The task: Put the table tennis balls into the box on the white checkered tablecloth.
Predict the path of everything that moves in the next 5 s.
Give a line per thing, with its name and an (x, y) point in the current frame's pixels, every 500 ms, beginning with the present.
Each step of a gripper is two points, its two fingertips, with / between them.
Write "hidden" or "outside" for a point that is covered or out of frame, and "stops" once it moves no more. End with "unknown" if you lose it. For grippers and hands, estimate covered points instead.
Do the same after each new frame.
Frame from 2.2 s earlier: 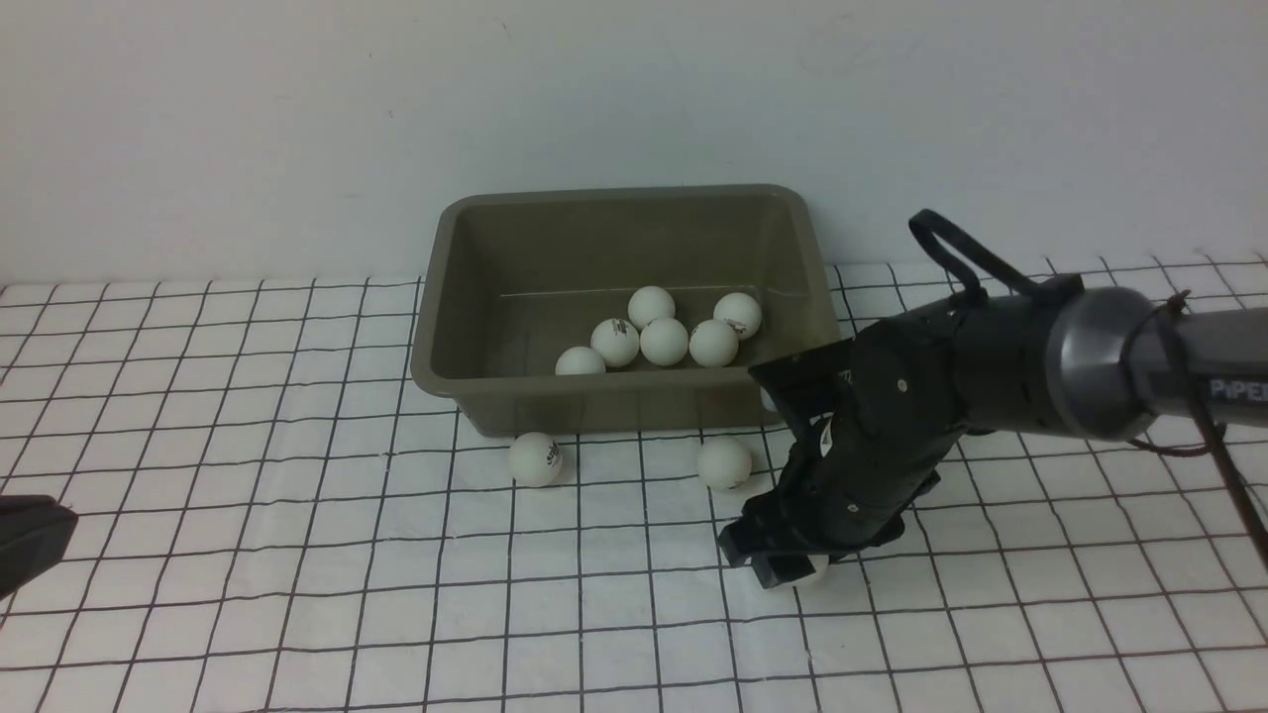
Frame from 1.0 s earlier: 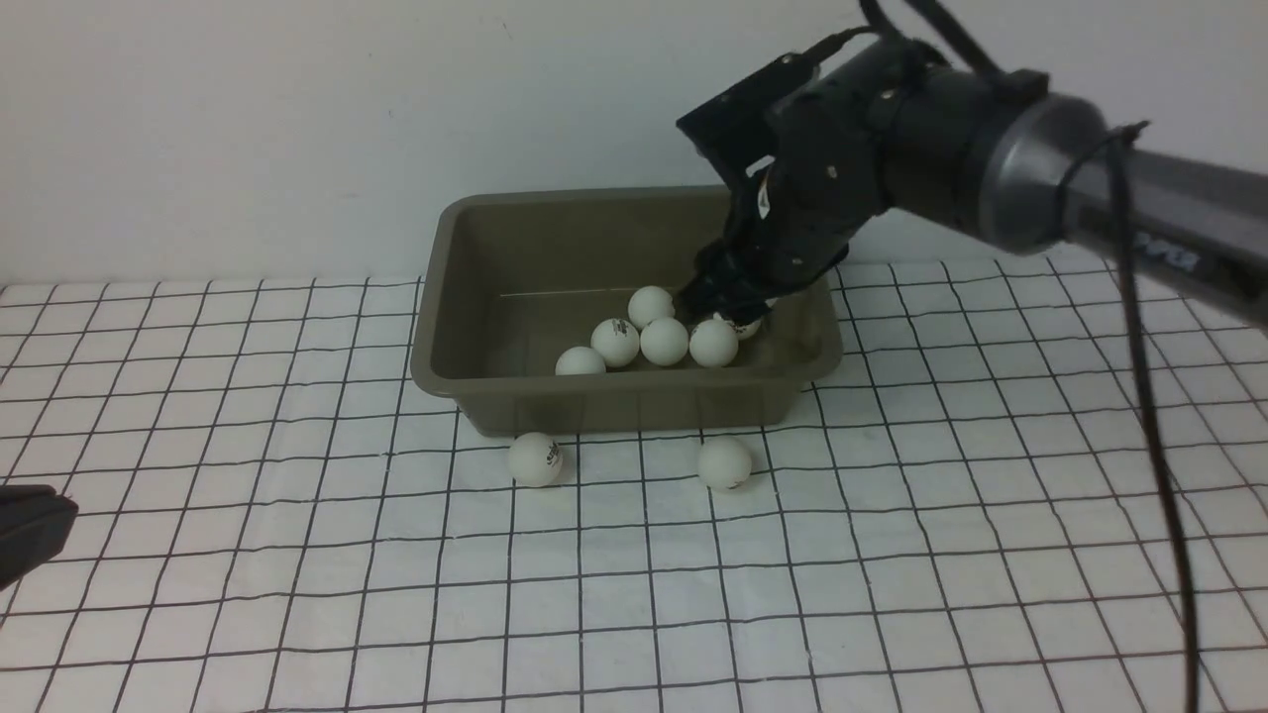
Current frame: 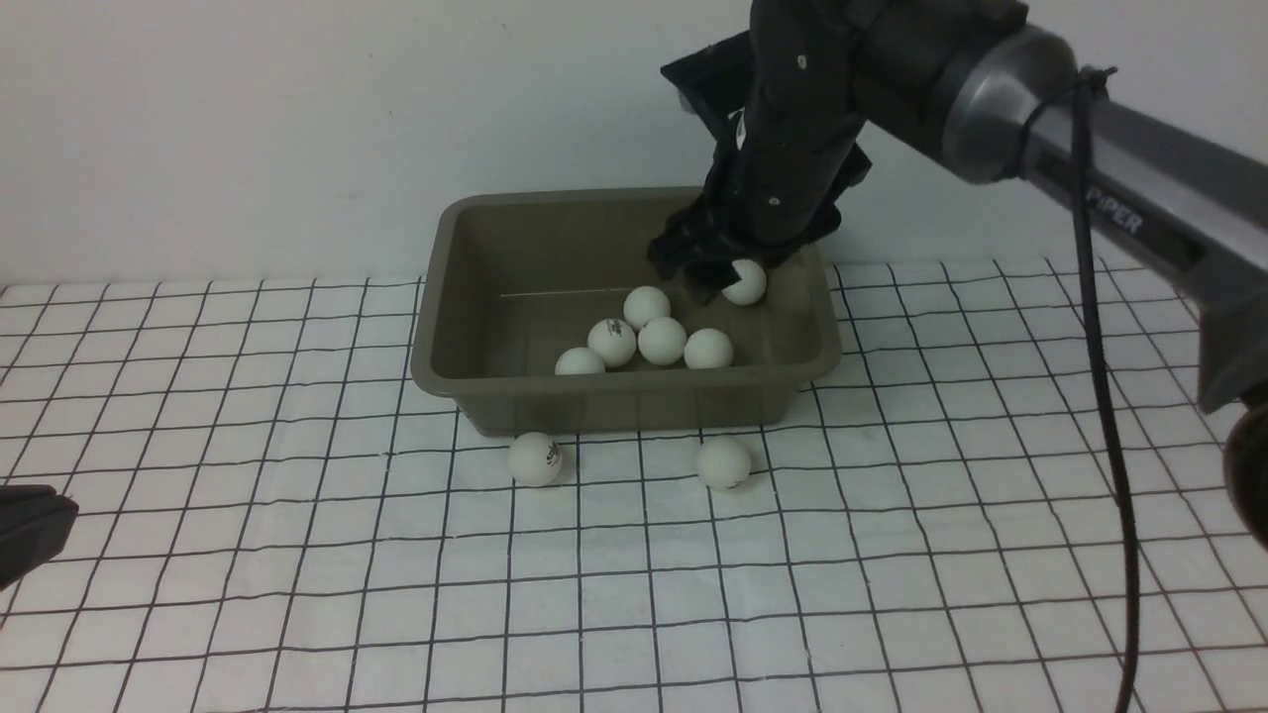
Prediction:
robot's right gripper: (702, 289)/(761, 258) (625, 393)/(686, 369) (695, 489)/(754, 454) (688, 483)/(748, 453) (686, 489)/(746, 462) (693, 477)/(751, 450) (694, 467)/(755, 444) (689, 453)/(754, 438) (687, 449)/(749, 435) (696, 451)/(746, 439) (702, 458)/(751, 444)

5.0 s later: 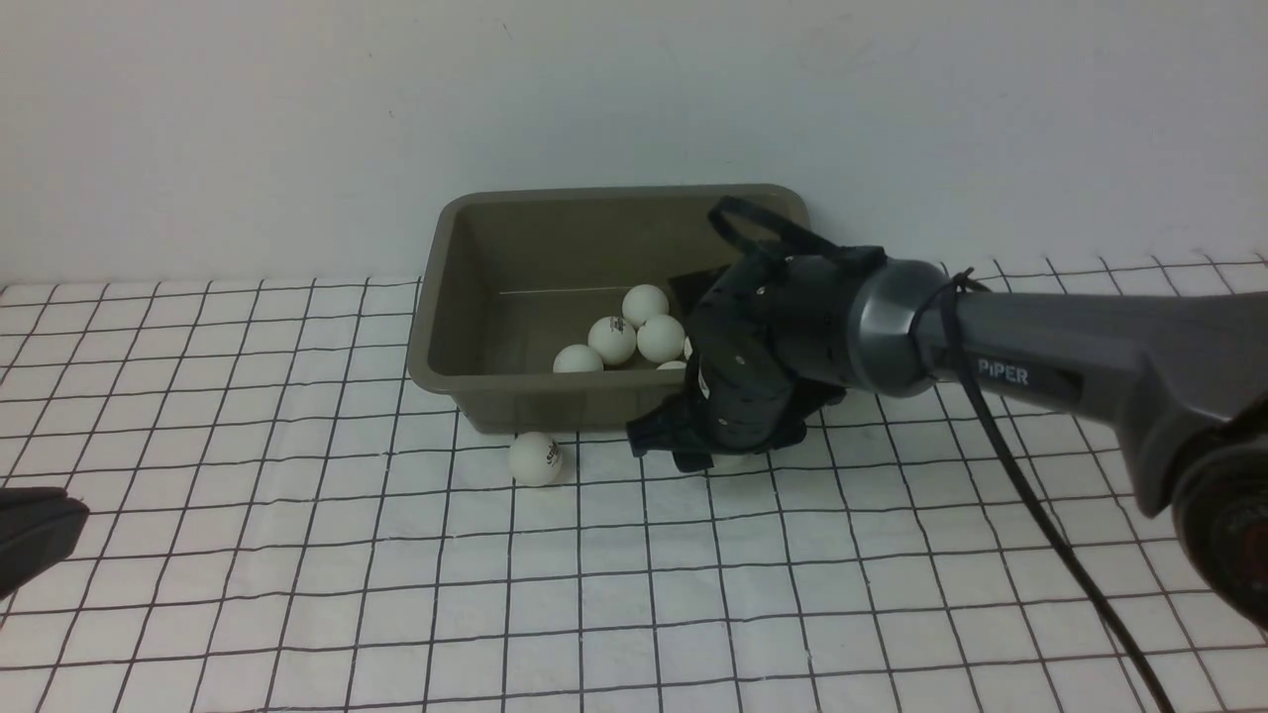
white table tennis ball: (725, 452) (720, 459) (722, 451) (730, 448) (739, 450) (740, 466) (741, 483) (741, 480) (740, 463) stops
white table tennis ball: (577, 368) (575, 353) (551, 316) (515, 294) (513, 295) (516, 298) stops
white table tennis ball: (612, 341) (613, 330) (608, 306) (586, 295) (561, 295) (570, 298) (579, 302) (583, 303) (587, 303) (585, 303) (577, 303)
white table tennis ball: (662, 339) (661, 338) (663, 329) (665, 321) (674, 317) hidden hidden hidden hidden hidden (668, 307)
white table tennis ball: (674, 382) (670, 386) hidden hidden hidden hidden (672, 406) (674, 404) hidden (650, 339) hidden
robot's left gripper: (67, 522)/(67, 523) (67, 522)/(67, 522) (88, 529)/(88, 529) (88, 529)/(88, 529) (96, 532)/(96, 532) (98, 532)/(98, 532) (98, 532)/(98, 532) (98, 532)/(98, 532) (69, 523)/(69, 523) stops
robot's right gripper: (702, 458)/(751, 444) (688, 460)/(738, 441) (699, 450)/(749, 428) (704, 457)/(753, 435) (716, 450)/(764, 429) (724, 470)/(773, 449) (714, 498)/(763, 475) (712, 495)/(760, 473) (722, 505)/(769, 479) (709, 434)/(757, 408) (711, 466)/(758, 438)

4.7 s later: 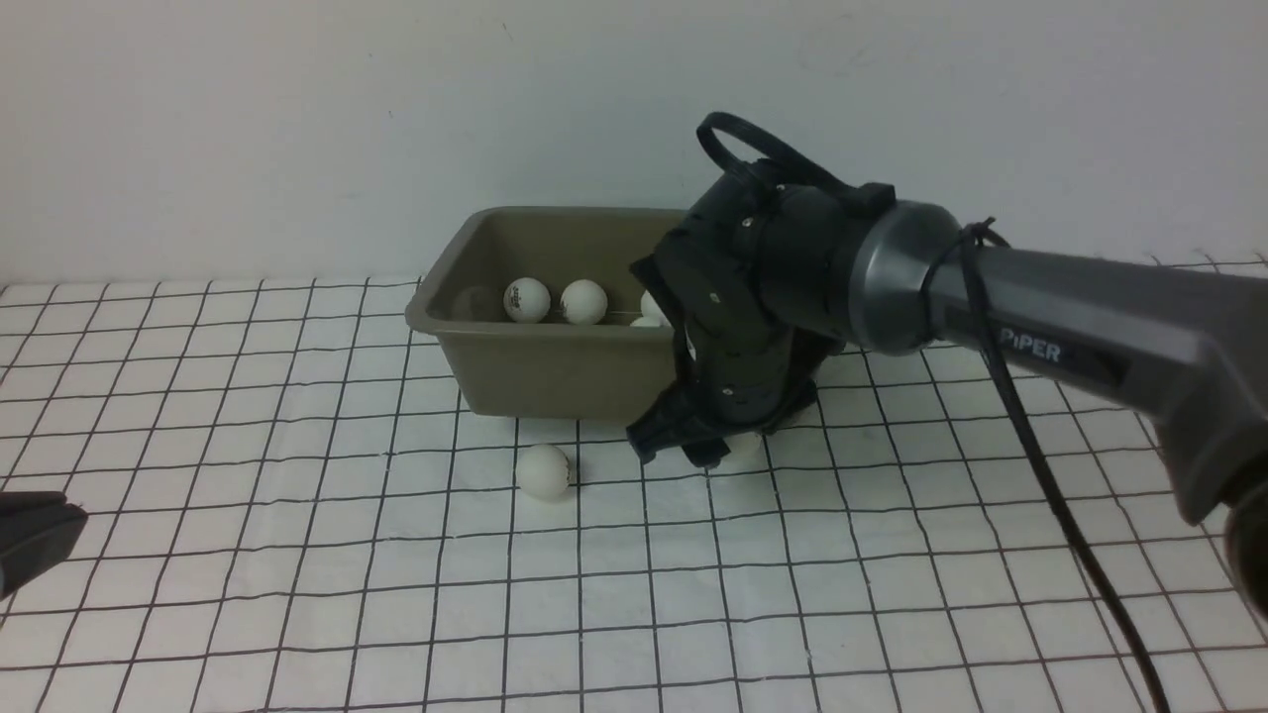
white table tennis ball: hidden hidden hidden (769, 329) (771, 345) (773, 364) (773, 373) (770, 361) (766, 352) (763, 362) (760, 371)
white table tennis ball: (739, 452) (737, 458) hidden hidden hidden hidden (674, 364) (596, 373) (532, 380) (527, 377) (521, 374)
white table tennis ball: (662, 307) (620, 303) (622, 312) stops
white table tennis ball: (650, 339) hidden hidden (680, 378) (663, 391) (643, 398) (619, 397) (601, 396) (588, 394) (596, 394) (603, 394)
robot's left gripper: (64, 526)/(64, 526) (62, 537)/(63, 537) (62, 540)/(62, 540) (62, 544)/(62, 544) (64, 544)/(65, 545) (155, 545)/(169, 556) (297, 500)/(364, 541) (449, 512)/(513, 531) (496, 501)/(559, 521) (513, 484)/(581, 506) (527, 480)/(589, 504)
robot's right gripper: (712, 449)/(760, 421) (711, 466)/(758, 438) (747, 519)/(795, 489) (777, 488)/(830, 457) (758, 305)/(808, 281) (726, 304)/(774, 286) (712, 303)/(776, 279) (715, 265)/(783, 241) (719, 201)/(789, 176) (724, 211)/(794, 185) (724, 214)/(793, 185)

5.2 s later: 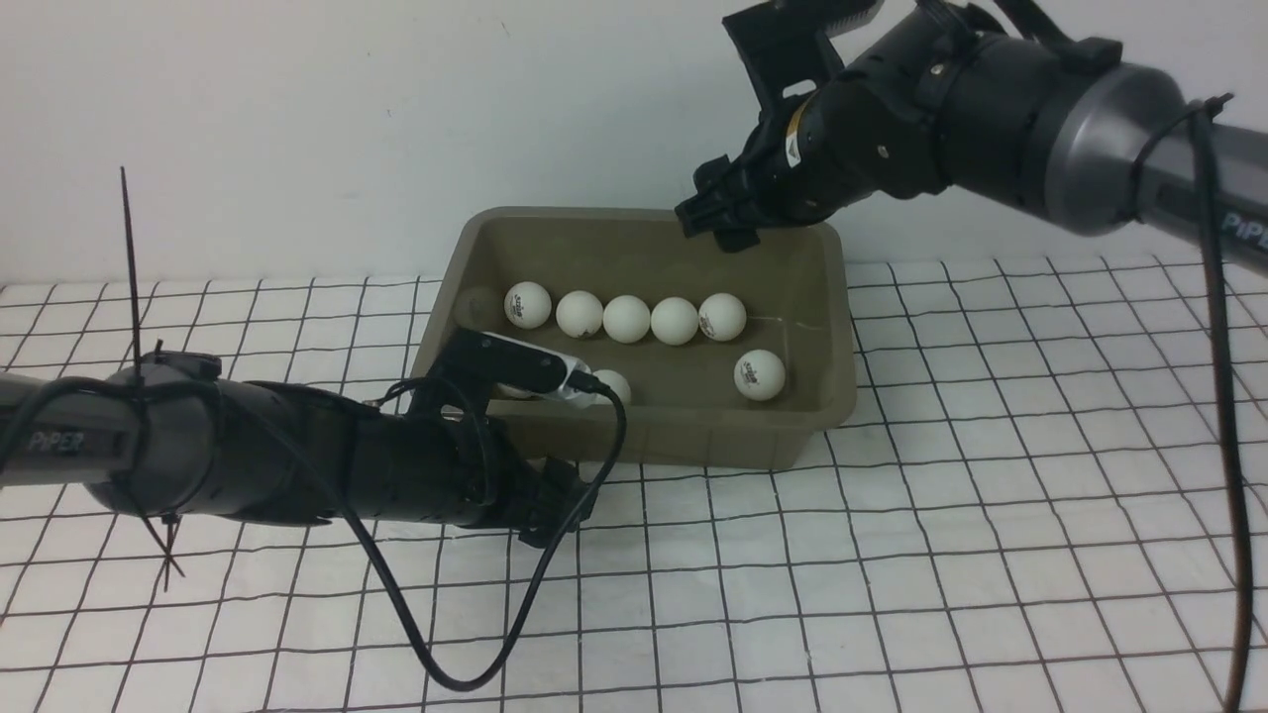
white table tennis ball: hidden hidden (530, 511) (527, 388) (569, 297) (600, 297) hidden (611, 360) (627, 387) (643, 400) (655, 383)
white table tennis ball: (606, 394) (605, 391) (603, 390) (602, 390) (602, 391) (601, 404) (592, 420) (577, 417) (565, 416) (568, 416) (583, 414)
robot's left gripper: (532, 486)/(574, 501) (532, 493)/(571, 505) (498, 550)/(539, 564) (487, 397)/(533, 410) (562, 300)/(604, 308) (588, 305)/(627, 318) (598, 273)/(648, 292) (558, 39)/(559, 39) (472, 229)/(472, 229) (468, 227)/(468, 227) (67, 350)/(68, 350)
robot's right gripper: (724, 214)/(793, 185) (724, 214)/(793, 185) (724, 213)/(793, 184) (727, 207)/(797, 179) (867, 39)/(904, 20) outside outside outside outside outside outside

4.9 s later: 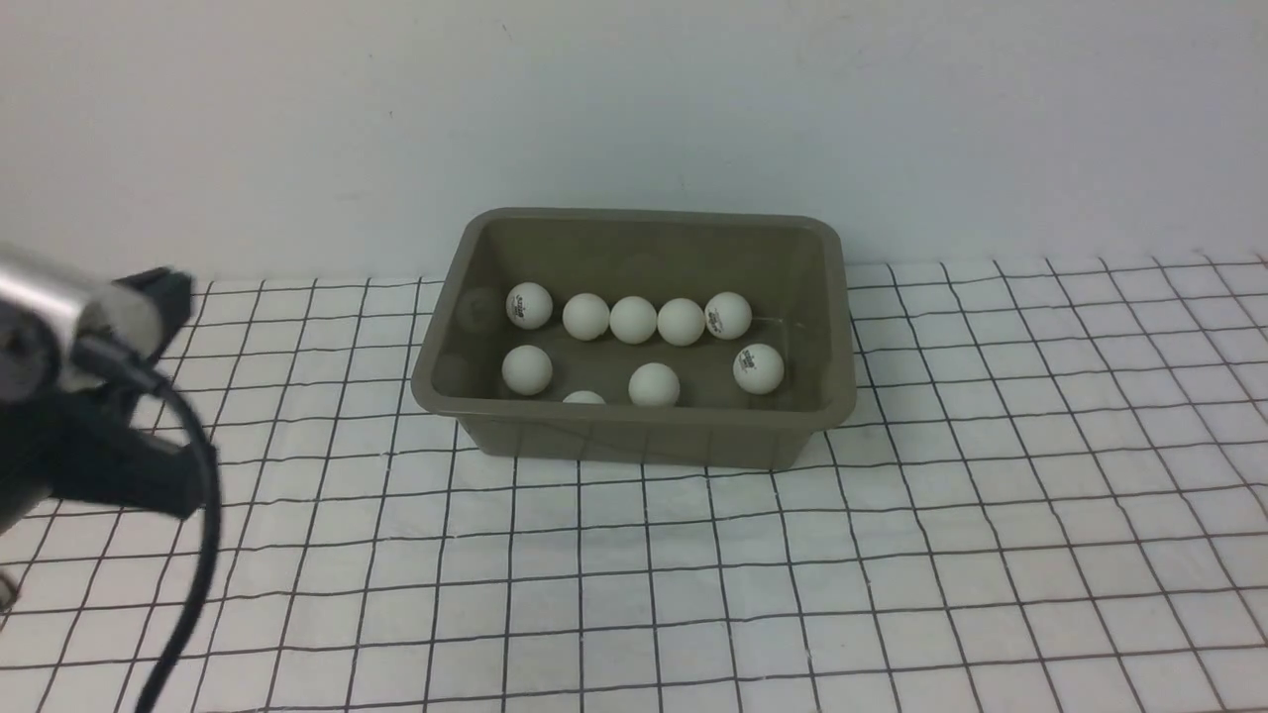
white table tennis ball: (654, 386) (658, 372) (656, 358) stops
robot's left gripper: (172, 291)/(172, 291) outside outside outside outside outside stops

